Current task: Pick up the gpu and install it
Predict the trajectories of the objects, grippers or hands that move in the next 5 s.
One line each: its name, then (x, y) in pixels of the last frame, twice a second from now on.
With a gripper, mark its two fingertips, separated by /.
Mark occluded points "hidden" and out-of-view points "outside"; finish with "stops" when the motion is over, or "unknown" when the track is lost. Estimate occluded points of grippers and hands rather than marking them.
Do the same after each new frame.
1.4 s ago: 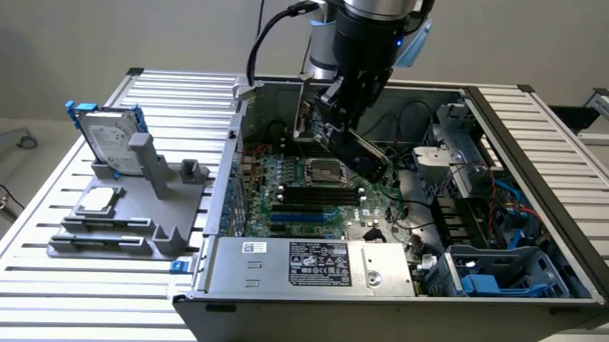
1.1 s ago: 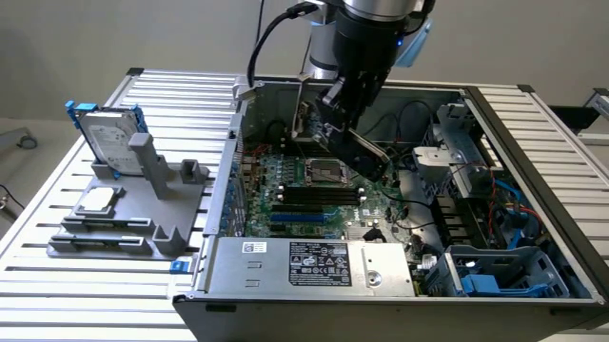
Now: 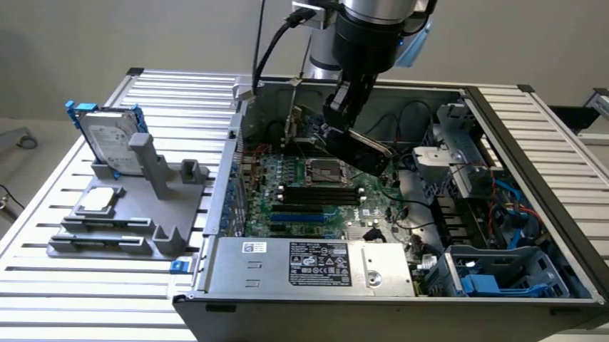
graphics card with black cooler: (337, 140) (336, 140) (335, 140) (334, 141) (333, 141) (331, 143) (329, 145) (325, 147) (322, 149) (319, 151) (318, 153)
gripper: (343, 133)/(339, 140) (342, 133)/(338, 139) (340, 133)/(338, 140) (339, 133)/(337, 141) (338, 134)/(337, 141) (336, 135)/(337, 143) (335, 138)/(336, 146) (329, 141)/(330, 148) (323, 143)/(324, 150) stops

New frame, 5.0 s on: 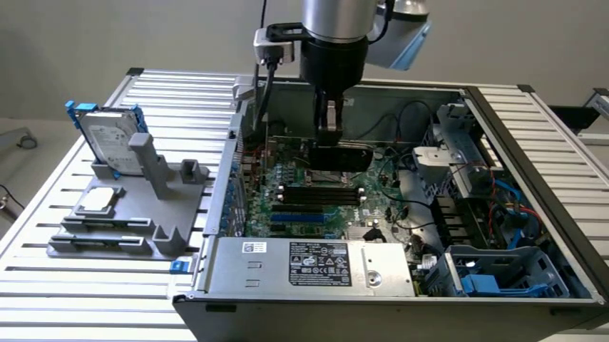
graphics card with black cooler: (318, 153) (314, 157) (312, 163) (309, 170) (306, 175) (304, 181) (300, 185) (298, 187) (297, 188) stops
gripper: (322, 147)/(323, 154) (316, 149)/(317, 157) (314, 157)/(315, 165) (312, 164)/(312, 172) (308, 170)/(309, 179) (306, 174)/(307, 182) (303, 177)/(304, 186) (301, 180)/(301, 188) (300, 181)/(300, 190) stops

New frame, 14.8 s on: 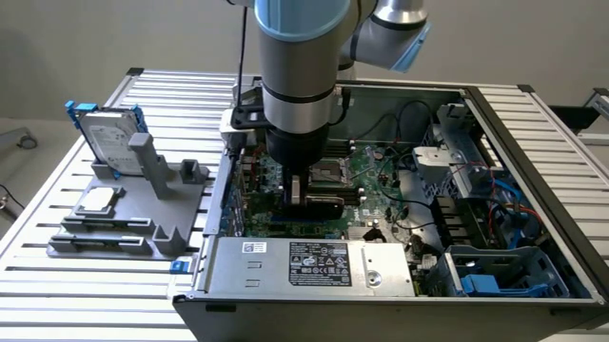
gripper: (295, 199)/(295, 208) (295, 194)/(296, 210) (297, 189)/(297, 206) (299, 183)/(300, 200) (302, 181)/(302, 193) (302, 186)/(302, 188) stops

